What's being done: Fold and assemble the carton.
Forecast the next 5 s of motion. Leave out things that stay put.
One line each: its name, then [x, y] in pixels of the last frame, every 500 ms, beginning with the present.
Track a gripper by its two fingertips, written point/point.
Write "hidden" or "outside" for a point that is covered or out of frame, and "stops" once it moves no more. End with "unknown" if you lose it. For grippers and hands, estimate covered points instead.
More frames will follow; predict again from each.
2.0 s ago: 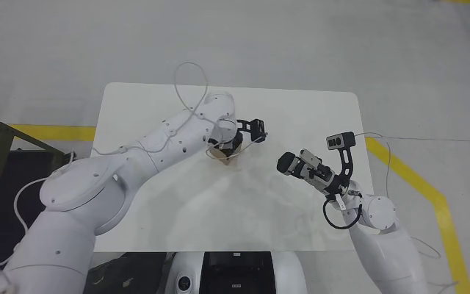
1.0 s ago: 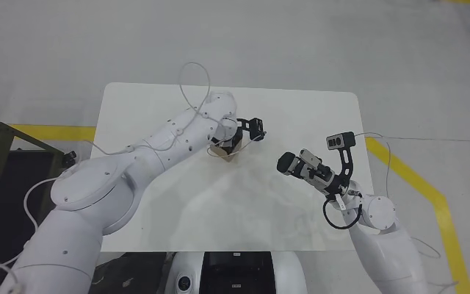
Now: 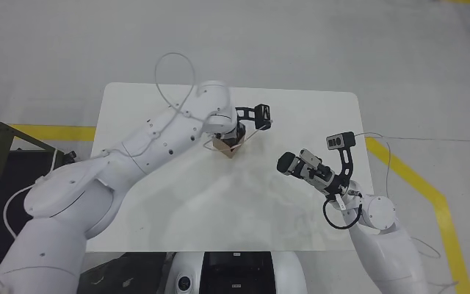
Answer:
robot's left gripper: [235, 134]/[235, 135] [238, 126]/[238, 126] [217, 107]/[217, 108] [199, 90]/[199, 129] [191, 84]/[190, 137] stops
robot's right gripper: [304, 152]/[278, 157] [304, 152]/[278, 157] [304, 152]/[278, 157] [304, 152]/[278, 157] [304, 152]/[278, 157] [304, 152]/[278, 157] [265, 158]/[262, 147] [236, 148]/[255, 121] [229, 143]/[251, 117] [234, 128]/[242, 120] [236, 123]/[237, 123]

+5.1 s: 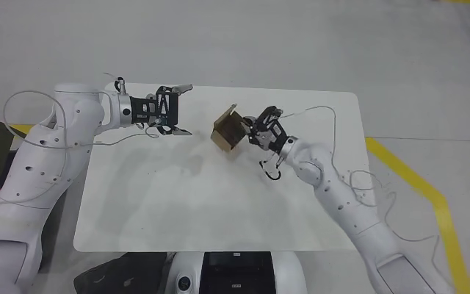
brown cardboard carton: [229, 129] [237, 150] [238, 148] [236, 145] [233, 147] [231, 149] [231, 155] [232, 155] [232, 155] [232, 155] [224, 160]
robot's right gripper: [239, 123]/[240, 123] [250, 144]/[250, 144] [251, 144]/[251, 143] [248, 144]/[248, 143] [245, 148]/[246, 148] [244, 150]/[244, 150] [240, 158]/[244, 159] [218, 153]/[260, 153] [216, 162]/[253, 138] [218, 155]/[250, 127] [226, 149]/[239, 138]

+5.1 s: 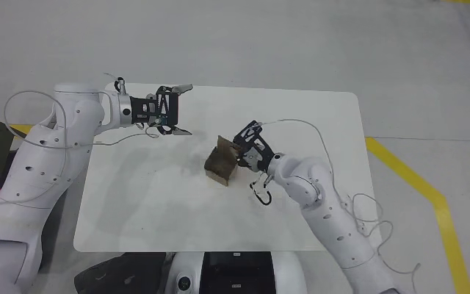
brown cardboard carton: [222, 161] [210, 156] [227, 140] [228, 134] [231, 131] [230, 128] [230, 126] [231, 124] [231, 123] [228, 123] [227, 123]
robot's left gripper: [191, 84]/[190, 137] [191, 84]/[190, 137] [184, 82]/[187, 135] [177, 92]/[180, 145] [183, 96]/[183, 148] [193, 105]/[190, 159] [198, 105]/[196, 159] [195, 98]/[196, 149] [203, 100]/[203, 149] [207, 101]/[207, 148] [209, 105]/[208, 142]
robot's right gripper: [228, 149]/[232, 146] [225, 148]/[226, 148] [247, 137]/[247, 137] [250, 133]/[250, 134] [252, 133]/[252, 134] [251, 132]/[251, 132] [251, 131]/[251, 132] [252, 131]/[252, 131] [253, 130]/[253, 130] [248, 130]/[248, 131] [247, 131]/[247, 131]

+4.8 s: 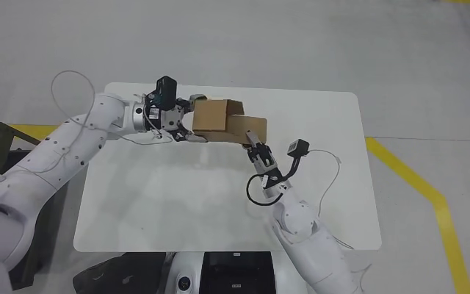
brown cardboard carton: [228, 123] [227, 123] [217, 134] [208, 145] [198, 156] [198, 156] [193, 153] [204, 140] [217, 126] stops
robot's left gripper: [206, 99]/[205, 145] [207, 105]/[206, 142] [200, 103]/[198, 144] [202, 105]/[199, 145] [180, 88]/[183, 137] [166, 97]/[171, 145] [167, 102]/[171, 150] [167, 99]/[172, 148] [180, 108]/[180, 157] [193, 109]/[190, 158] [197, 106]/[194, 155]
robot's right gripper: [248, 130]/[248, 131] [246, 131]/[245, 131] [264, 128]/[255, 140] [260, 132]/[257, 144] [233, 141]/[240, 147] [196, 156]/[222, 161] [205, 154]/[211, 155] [224, 143]/[224, 143] [244, 137]/[244, 138] stops

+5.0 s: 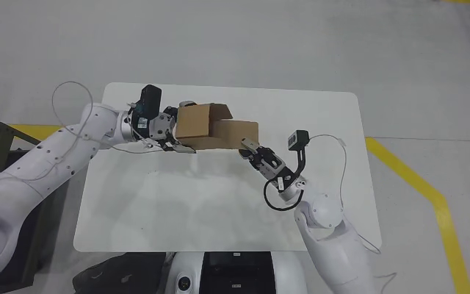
brown cardboard carton: [215, 128] [218, 129] [219, 130] [219, 135] [224, 141] [228, 148] [233, 154] [233, 158] [232, 155] stops
robot's left gripper: [197, 106]/[194, 155] [201, 109]/[198, 151] [201, 111]/[199, 150] [201, 115]/[198, 152] [210, 122]/[204, 159] [217, 127]/[210, 165] [222, 133]/[214, 171] [227, 138]/[217, 175] [221, 132]/[214, 168] stops
robot's right gripper: [242, 139]/[242, 139] [243, 138]/[243, 139] [247, 133]/[241, 147] [277, 128]/[267, 144] [247, 136]/[247, 137] [226, 146]/[226, 146] [216, 151]/[216, 151] [210, 154]/[210, 154] [222, 149]/[223, 149] [241, 144]/[241, 144] [264, 131]/[264, 131]

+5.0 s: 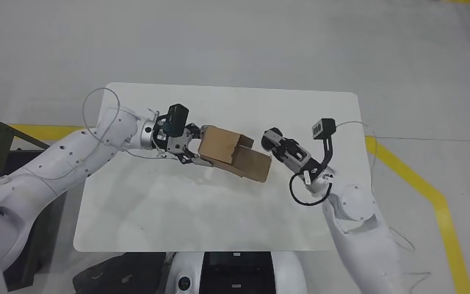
brown cardboard carton: [232, 154] [231, 153] [230, 146] [228, 139] [229, 141] [230, 144] [229, 143] [229, 143] [231, 147] [232, 149] [225, 146]
robot's left gripper: [219, 132]/[211, 168] [220, 132]/[212, 168] [215, 124]/[209, 159] [214, 122]/[208, 158] [214, 124]/[208, 159] [216, 128]/[211, 163] [212, 122]/[207, 157] [214, 124]/[208, 159] [218, 131]/[211, 166] [217, 129]/[211, 162] [206, 126]/[202, 157]
robot's right gripper: [264, 131]/[264, 131] [244, 138]/[244, 138] [255, 144]/[255, 144] [236, 160]/[236, 160] [239, 152]/[239, 152] [237, 150]/[237, 150] [278, 147]/[278, 147] [253, 151]/[253, 152] [249, 148]/[249, 149] [252, 144]/[252, 145] [278, 138]/[268, 153]

